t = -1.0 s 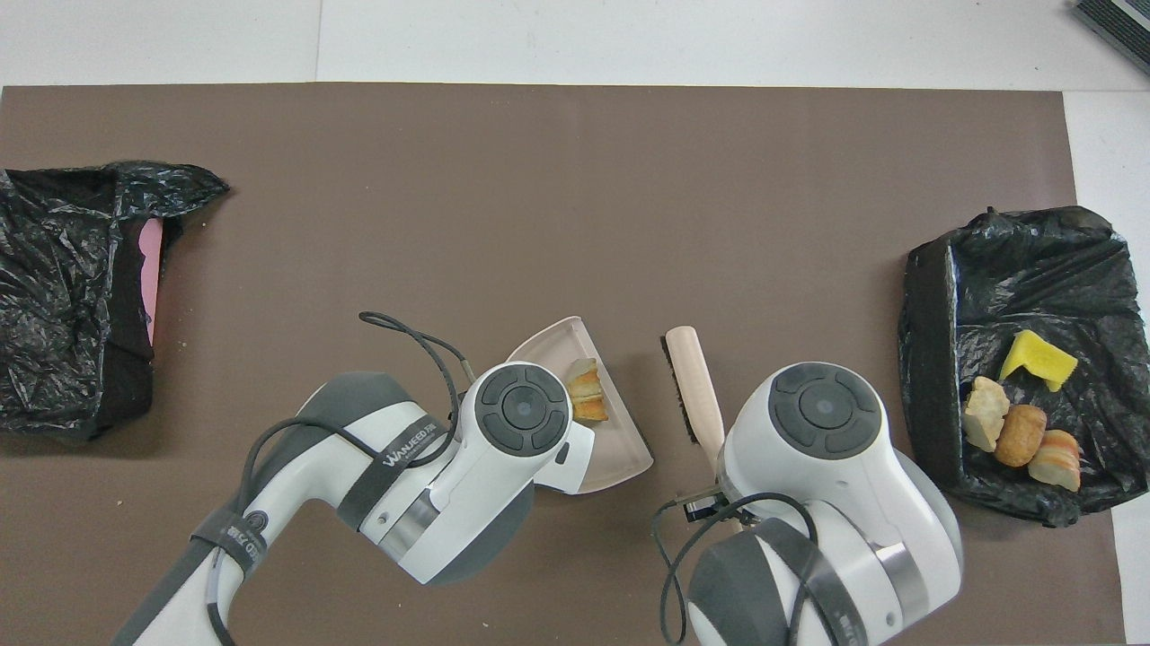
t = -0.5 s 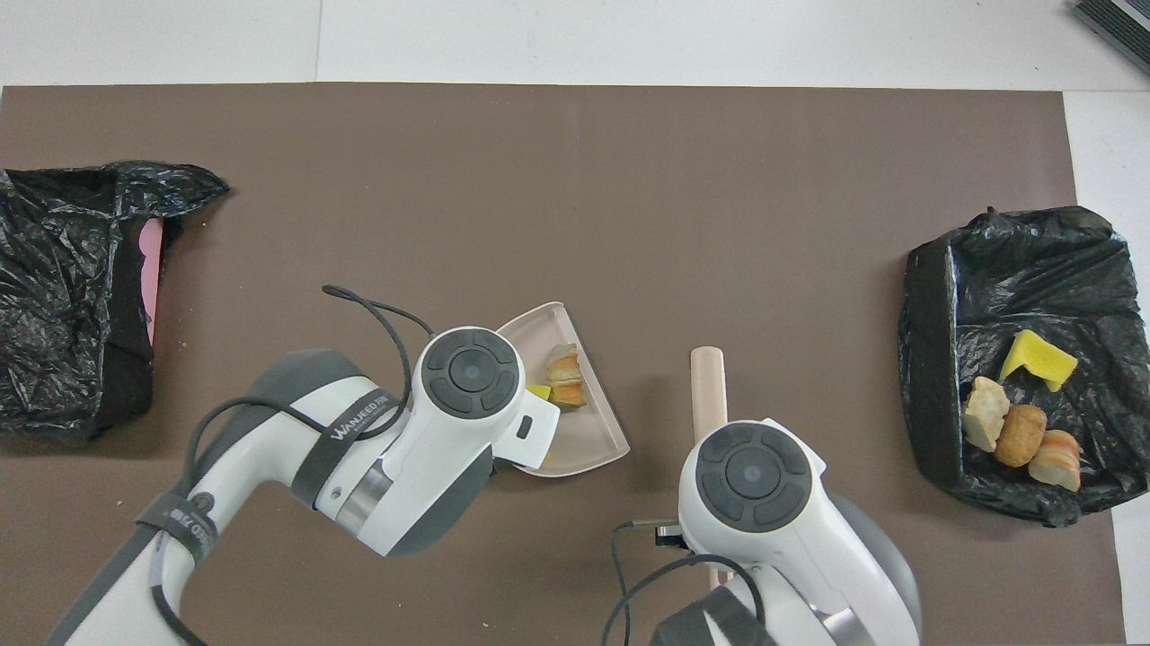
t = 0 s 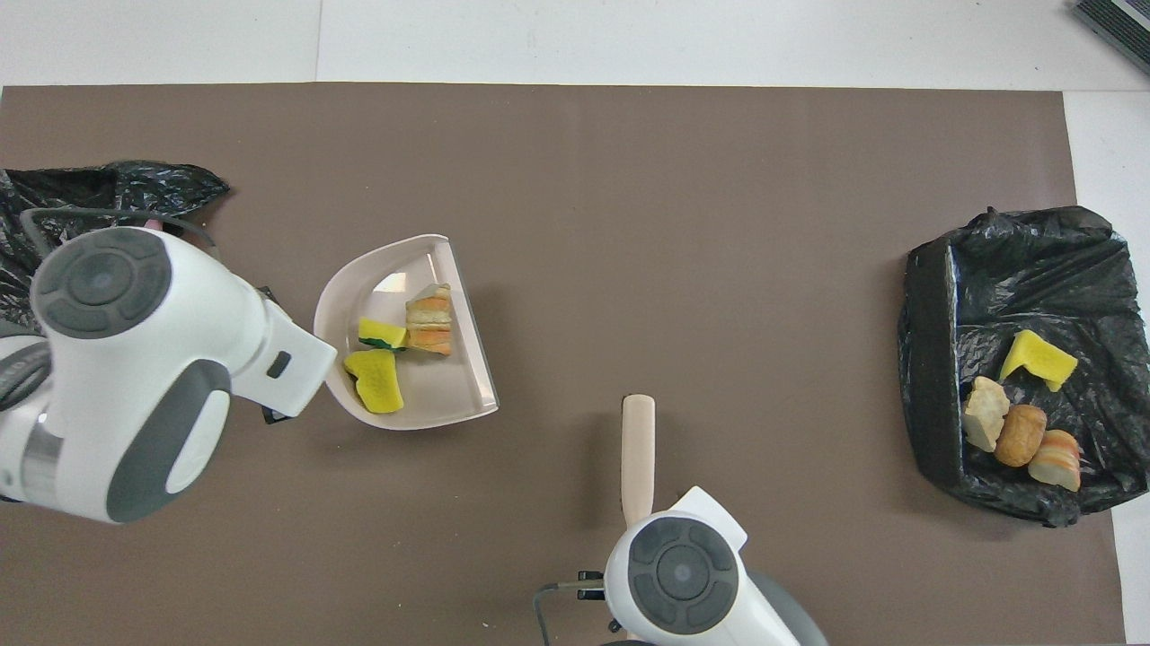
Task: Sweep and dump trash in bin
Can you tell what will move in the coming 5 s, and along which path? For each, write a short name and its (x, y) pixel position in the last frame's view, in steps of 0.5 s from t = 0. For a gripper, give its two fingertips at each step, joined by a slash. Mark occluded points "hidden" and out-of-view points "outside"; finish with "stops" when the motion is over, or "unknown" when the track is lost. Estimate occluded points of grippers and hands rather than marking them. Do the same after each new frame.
beige dustpan: (392, 339) (218, 318) (85, 308) (11, 298) hidden hidden hidden (31, 290) (147, 275) (375, 281) (512, 277)
beige hand brush: (636, 511) (615, 525) stops
striped bread piece: (429, 321) (258, 301) (104, 296) (24, 293) (70, 300) (90, 303) (90, 303) (90, 303) hidden hidden (90, 303)
yellow and green sponge piece: (381, 334) (205, 316) (129, 314) hidden (9, 312) (41, 310) (41, 310) (41, 310) hidden hidden (41, 310)
yellow sponge piece: (374, 379) (204, 365) (131, 364) hidden hidden hidden (4, 389) (4, 389) (4, 389) hidden (4, 389)
robot's left gripper: (295, 376)/(288, 350) (30, 363)/(22, 335) outside outside outside outside outside outside (133, 347)/(110, 329) (373, 350)/(348, 343) (529, 343)/(505, 342)
robot's right gripper: (652, 584)/(631, 584) (625, 588)/(606, 589) (627, 590)/(605, 590) (643, 553)/(575, 552) (716, 434)/(643, 423) (804, 357)/(722, 346) (923, 319)/(834, 304) (1111, 306)/(1008, 295) outside/(1068, 307) outside/(1081, 322) outside/(1071, 327)

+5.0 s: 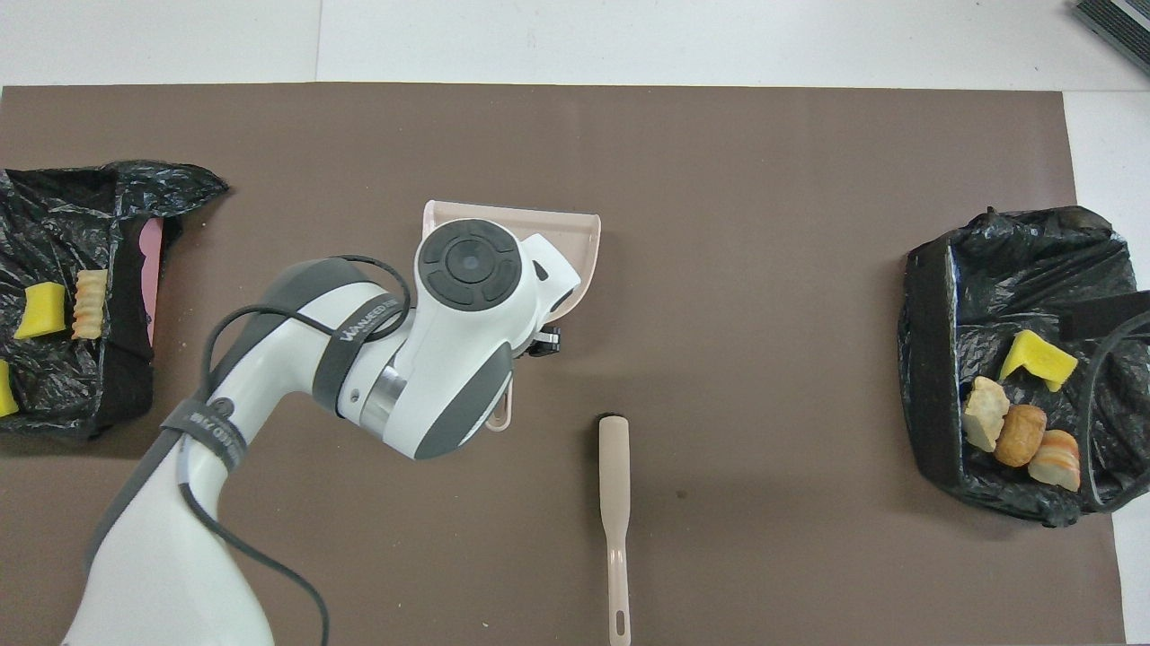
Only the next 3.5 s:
beige dustpan: (509, 278) (547, 270) (573, 257) (582, 250) stops
robot's left gripper: (518, 345)/(494, 344) (590, 317)/(568, 318) (599, 306)/(576, 307) (617, 299)/(563, 302) (570, 301)/(494, 308) (387, 312)/(295, 306) (220, 336)/(112, 322) (85, 359)/outside
robot's right gripper: outside/(1071, 325) outside/(1071, 337) outside/(1041, 352) outside/(1040, 354) outside/(1043, 354) outside/(1061, 357) stops

